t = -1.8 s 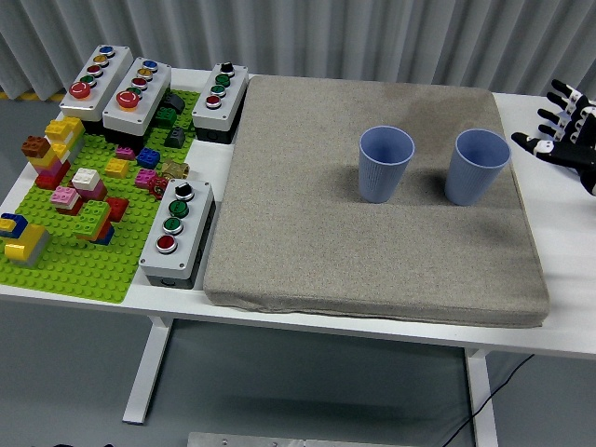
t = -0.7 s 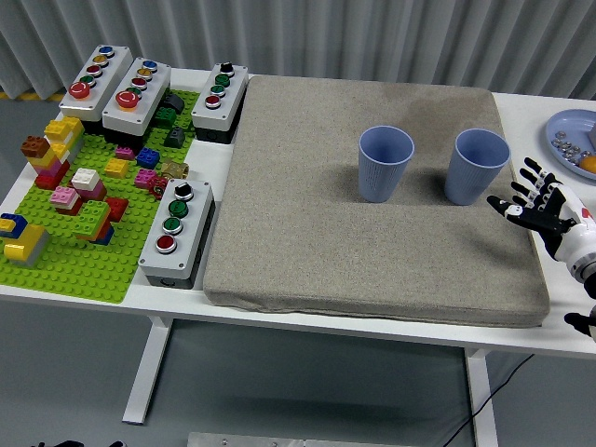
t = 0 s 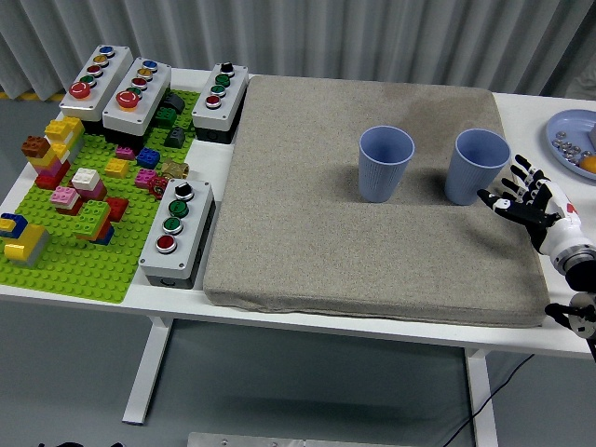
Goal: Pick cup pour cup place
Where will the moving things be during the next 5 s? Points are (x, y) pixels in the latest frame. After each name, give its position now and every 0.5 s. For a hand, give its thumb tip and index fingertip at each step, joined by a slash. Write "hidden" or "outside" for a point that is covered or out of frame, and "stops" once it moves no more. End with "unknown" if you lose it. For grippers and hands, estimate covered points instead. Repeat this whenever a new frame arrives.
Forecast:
blue plastic cup: (476, 166) (476, 166) (476, 166) (476, 166) (476, 166) (474, 166) (473, 166) (472, 166) (475, 163) (467, 147) (456, 134)
right robot hand: (479, 192)/(517, 156) (477, 183)/(514, 148) (470, 181)/(508, 144) (464, 181)/(503, 148) (459, 180)/(498, 148) (454, 178)/(493, 146) (453, 174)/(490, 142) (451, 172)/(488, 142) (455, 168)/(491, 139) (446, 159)/(479, 121) (436, 151)/(465, 105)

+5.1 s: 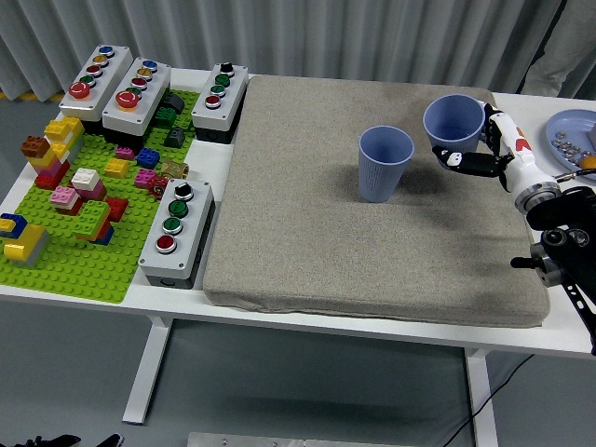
blue plastic cup: (453, 131) (431, 125) (426, 122) (432, 115) (435, 112) (434, 106) (428, 108) stops
right robot hand: (434, 149)/(462, 102) (414, 149)/(434, 93) (409, 148)/(429, 89) (415, 141)/(434, 81) (416, 139)/(434, 77) (417, 137)/(429, 72) (413, 139)/(422, 75) (414, 138)/(418, 72) (415, 139)/(418, 72) (414, 140)/(416, 74) (414, 140)/(413, 75)

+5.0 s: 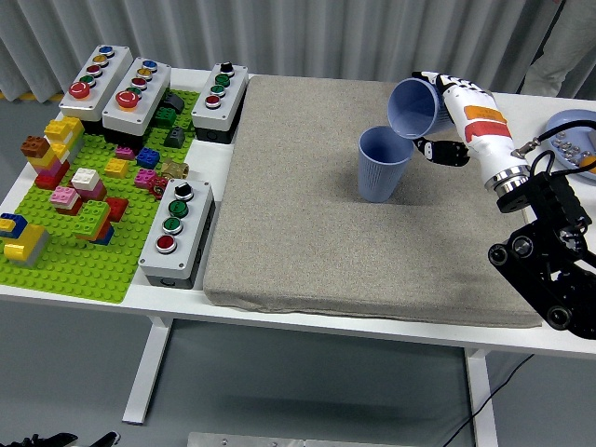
blue plastic cup: (425, 107) (425, 107) (425, 105) (426, 106) (425, 105) (426, 107) (427, 104) (431, 105) (465, 106) (471, 123) (474, 142)
right robot hand: (414, 140)/(413, 75) (415, 140)/(411, 75) (417, 136)/(410, 72) (421, 137)/(410, 73) (423, 134)/(408, 72) (426, 135)/(407, 75) (428, 131)/(409, 71) (428, 133)/(415, 71) (445, 130)/(471, 75) (453, 130)/(489, 98) (456, 144)/(495, 120)

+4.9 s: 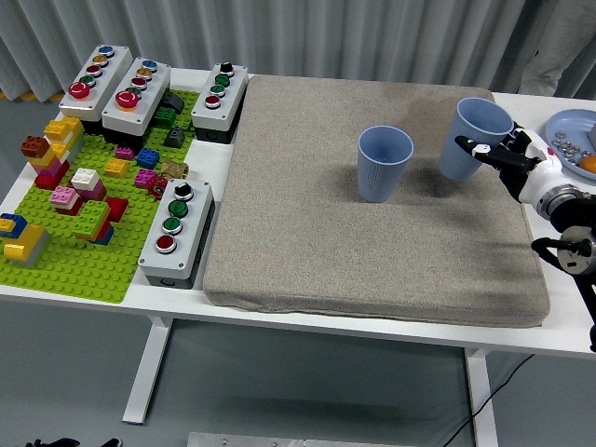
blue plastic cup: (475, 138) (472, 160) (468, 164) (465, 168) stops
right robot hand: (456, 139)/(496, 115) (455, 163)/(492, 139) (449, 169)/(486, 141) (444, 175)/(481, 144) (444, 181)/(483, 147) (445, 189)/(489, 151) (463, 203)/(500, 158) (487, 174)/(527, 126) (559, 58)/(583, 23) (575, 61)/(591, 29) (581, 62)/(594, 30)

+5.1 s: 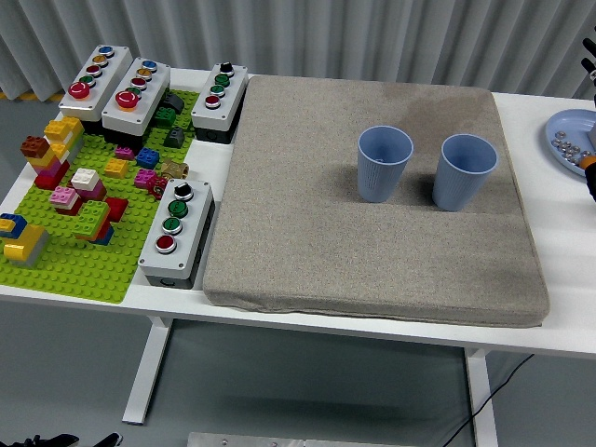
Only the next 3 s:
right robot hand: (583, 61)/(594, 28) (590, 33)/(594, 11) (587, 37)/(591, 16) (584, 40)/(588, 19) (584, 39)/(589, 19) (581, 41)/(586, 20) (577, 44)/(582, 23)

